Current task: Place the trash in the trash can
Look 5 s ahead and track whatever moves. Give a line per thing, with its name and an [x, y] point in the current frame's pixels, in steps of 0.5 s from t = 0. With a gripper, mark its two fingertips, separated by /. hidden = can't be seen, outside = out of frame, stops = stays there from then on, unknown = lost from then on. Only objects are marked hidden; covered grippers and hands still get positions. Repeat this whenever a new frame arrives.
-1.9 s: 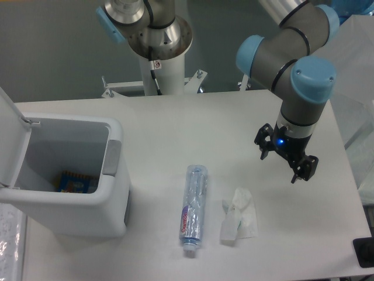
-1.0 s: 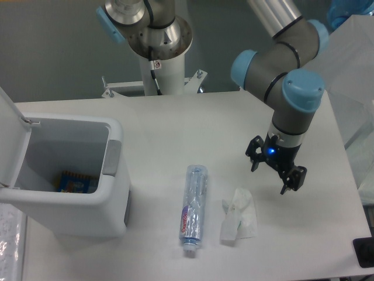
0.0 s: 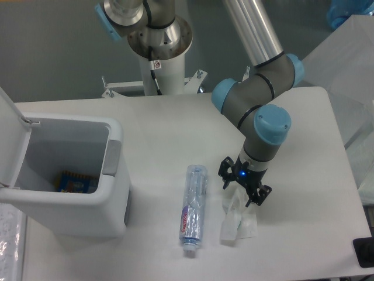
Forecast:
crumpled white plastic wrapper: [239, 216] [229, 217] [237, 223] [199, 205] [160, 188] [125, 174] [99, 176] [74, 179] [76, 180] [79, 180] [79, 181]
gripper: [248, 204]/[229, 189] [244, 200]/[244, 200] [253, 203]/[253, 203] [240, 204]/[240, 204] [194, 175]/[194, 175] [140, 147]/[140, 147] [101, 134]/[101, 134] [104, 144]/[78, 117] [163, 175]/[125, 149] [213, 230]/[170, 210] [233, 245]/[193, 233]

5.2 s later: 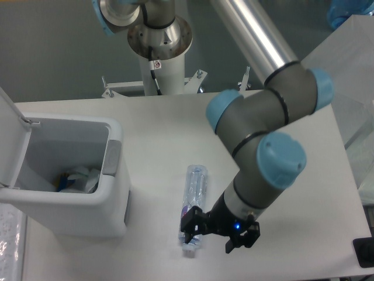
clear plastic water bottle: [193, 207] [193, 207] [193, 207] [193, 207] hidden hidden hidden [187, 223] [168, 223] [134, 203] [77, 168]
gripper: [226, 249]/[188, 239] [224, 254]/[189, 247] [217, 253]/[183, 246] [210, 254]/[177, 248] [201, 250]/[183, 246] [197, 248]/[188, 247] [198, 256]/[189, 254] [194, 270]/[183, 267] [175, 264]/[164, 259] [132, 227]/[120, 219] [70, 183]/[57, 173]

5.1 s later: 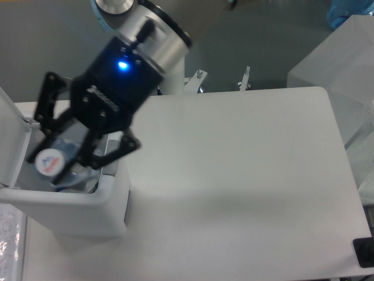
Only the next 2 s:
clear plastic water bottle: [64, 160] [66, 169] [68, 178] [70, 183] [70, 183]
gripper: [51, 177]/[39, 167] [15, 162]/[4, 151] [41, 168]/[11, 133] [102, 175]/[63, 139] [219, 188]/[176, 161]

